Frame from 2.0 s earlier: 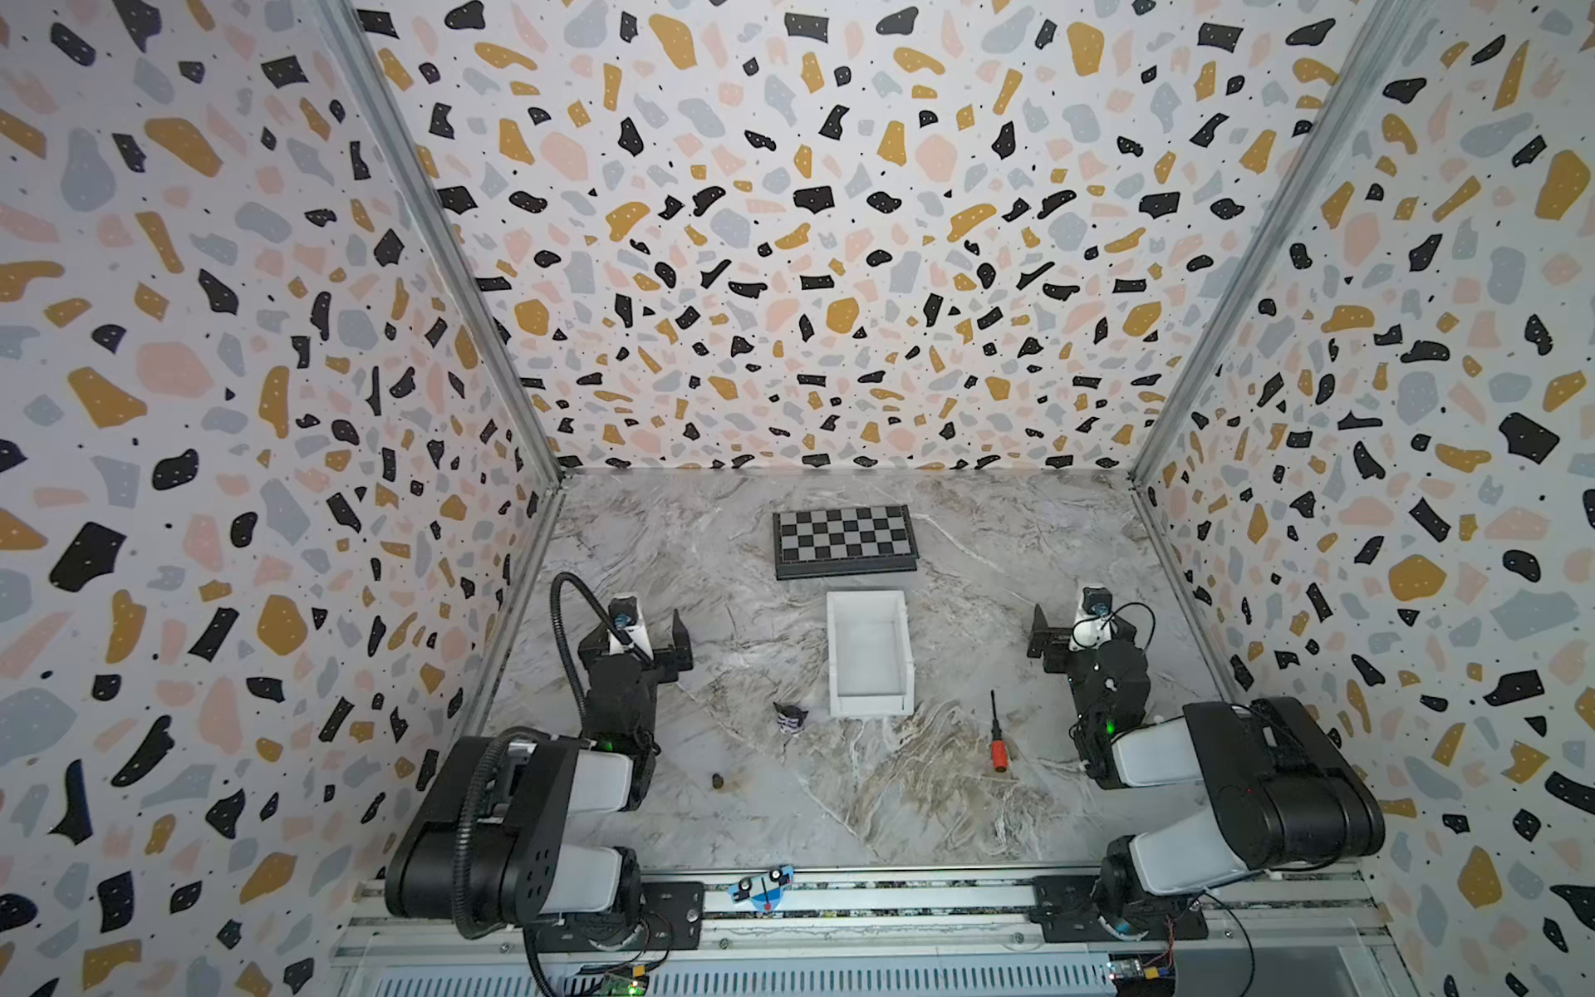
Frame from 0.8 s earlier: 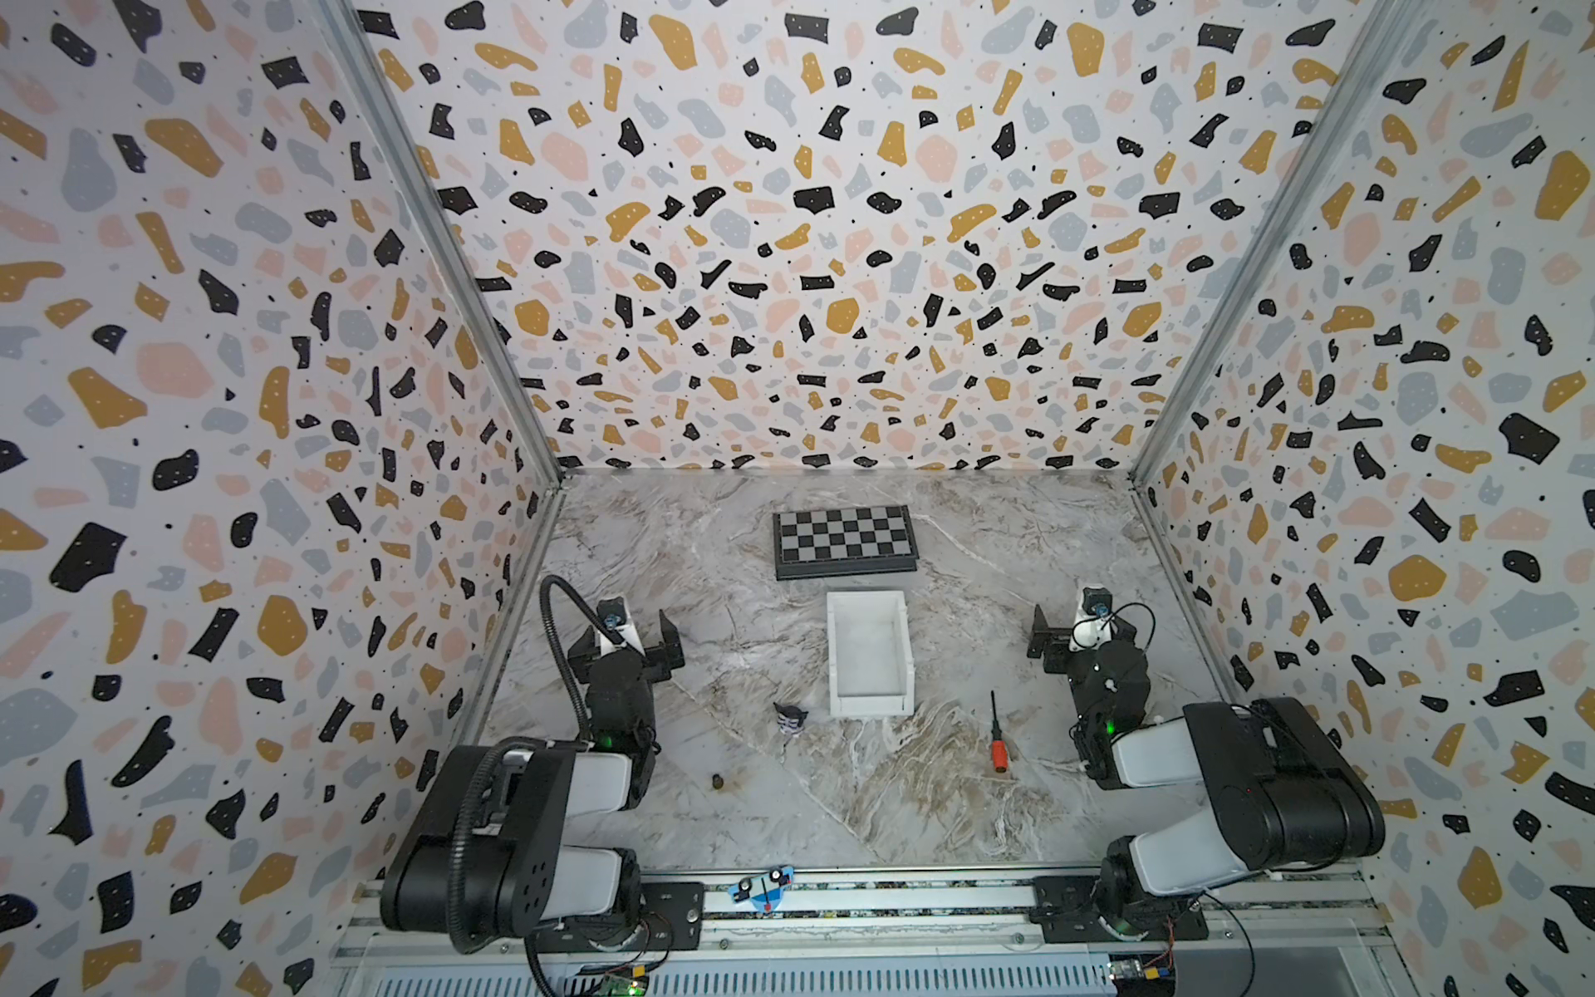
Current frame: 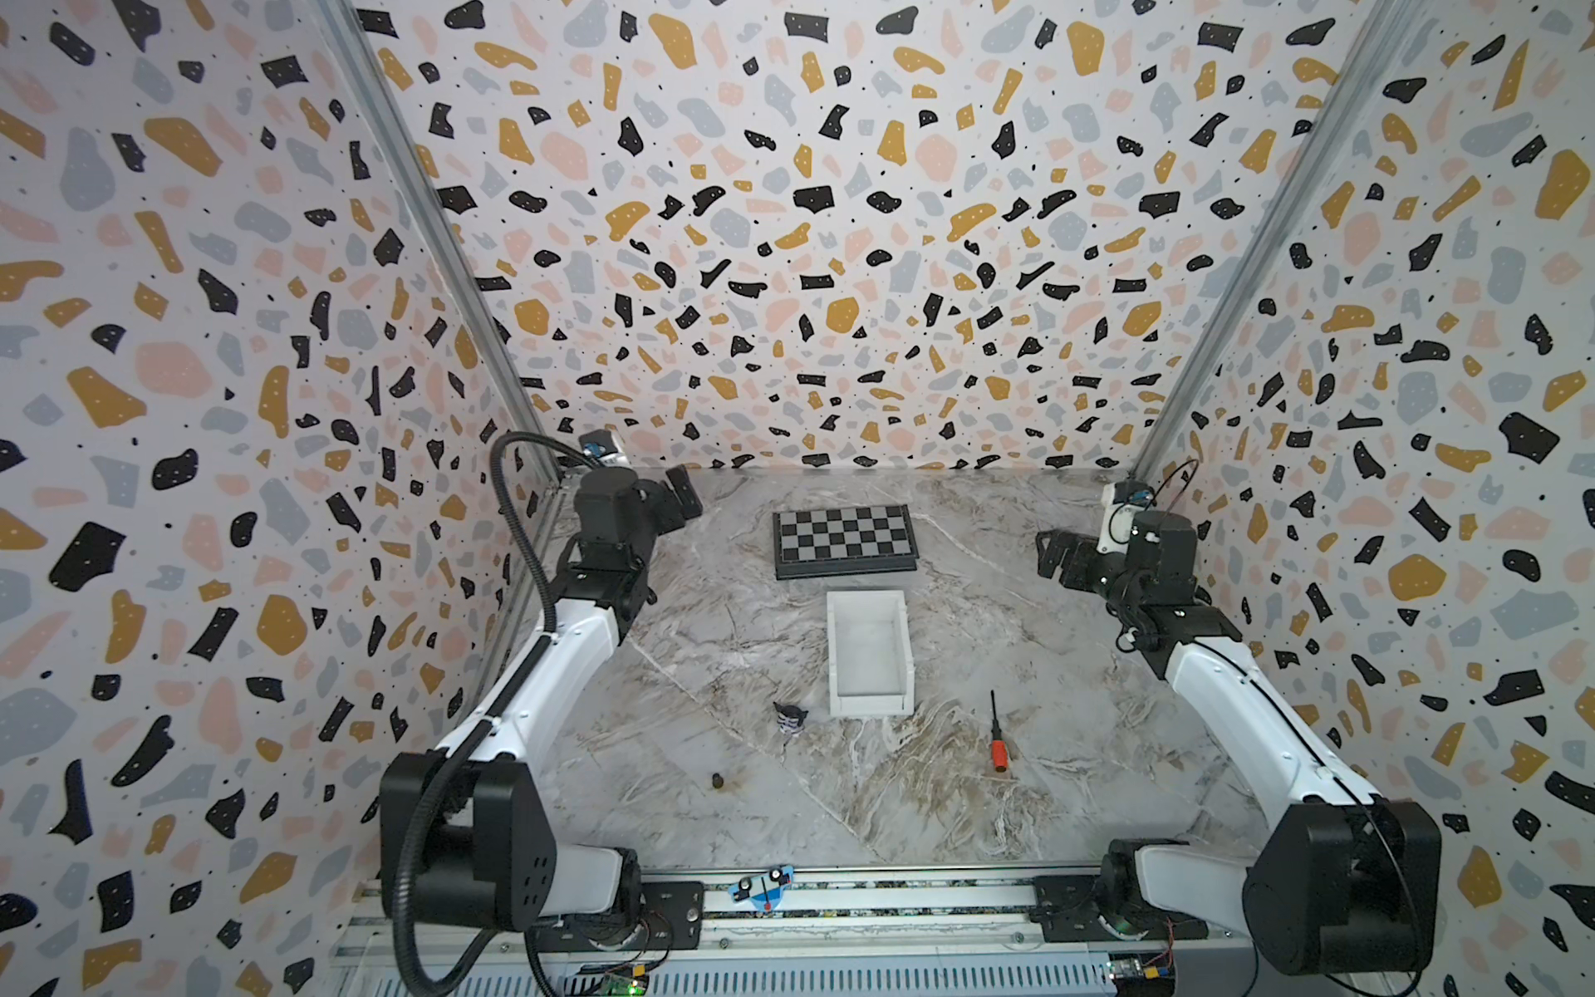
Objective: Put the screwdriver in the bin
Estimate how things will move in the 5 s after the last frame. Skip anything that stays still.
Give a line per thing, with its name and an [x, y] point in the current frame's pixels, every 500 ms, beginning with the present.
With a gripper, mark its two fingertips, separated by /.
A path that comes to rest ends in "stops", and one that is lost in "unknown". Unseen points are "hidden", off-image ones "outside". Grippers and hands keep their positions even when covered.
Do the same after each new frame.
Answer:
orange-handled screwdriver: [997, 735] [997, 735] [997, 735] [997, 735] hidden hidden hidden hidden hidden hidden [857, 663]
left gripper: [618, 476]/[680, 466] [698, 518]/[738, 513] [693, 516]/[731, 513] [690, 516]/[728, 511] stops
right gripper: [1039, 536]/[1087, 531] [969, 698]/[989, 675] [983, 735]/[1008, 724] [987, 749]/[1012, 742] [989, 757]/[1007, 752] [969, 733]/[987, 728] [934, 694]/[951, 689] [879, 686]/[897, 681] [855, 690]/[873, 685] [850, 688]/[877, 680] [845, 658]/[875, 651]

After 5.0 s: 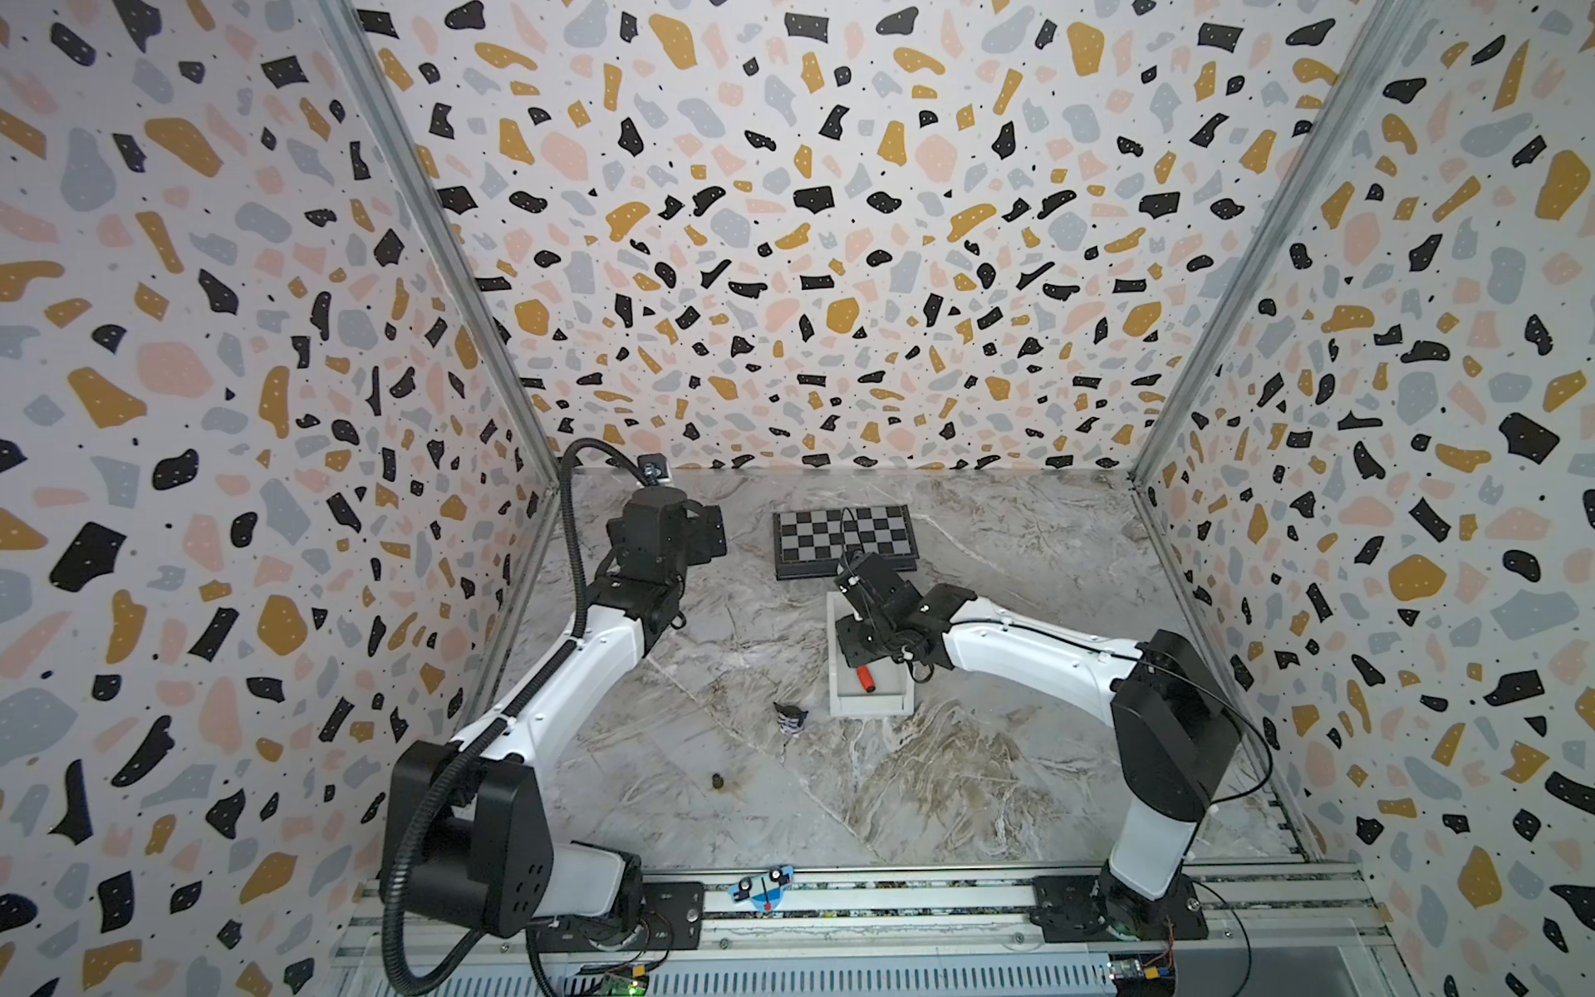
left gripper: [680, 508]/[718, 506] [664, 509]/[710, 506] [652, 512]/[705, 504] [638, 520]/[698, 510] [608, 533]/[675, 521] [573, 556]/[648, 541] [577, 594]/[655, 580] [592, 622]/[664, 611] stops
right gripper: [845, 658]/[875, 651] [872, 612]/[897, 597] [904, 588]/[931, 573] [942, 563]/[974, 551] [996, 547]/[1033, 537] [1037, 541]/[1079, 531] [1039, 557]/[1086, 551] [1033, 582]/[1087, 580] [1038, 592]/[1100, 597] [1038, 611]/[1106, 616] [1020, 617]/[1093, 620]

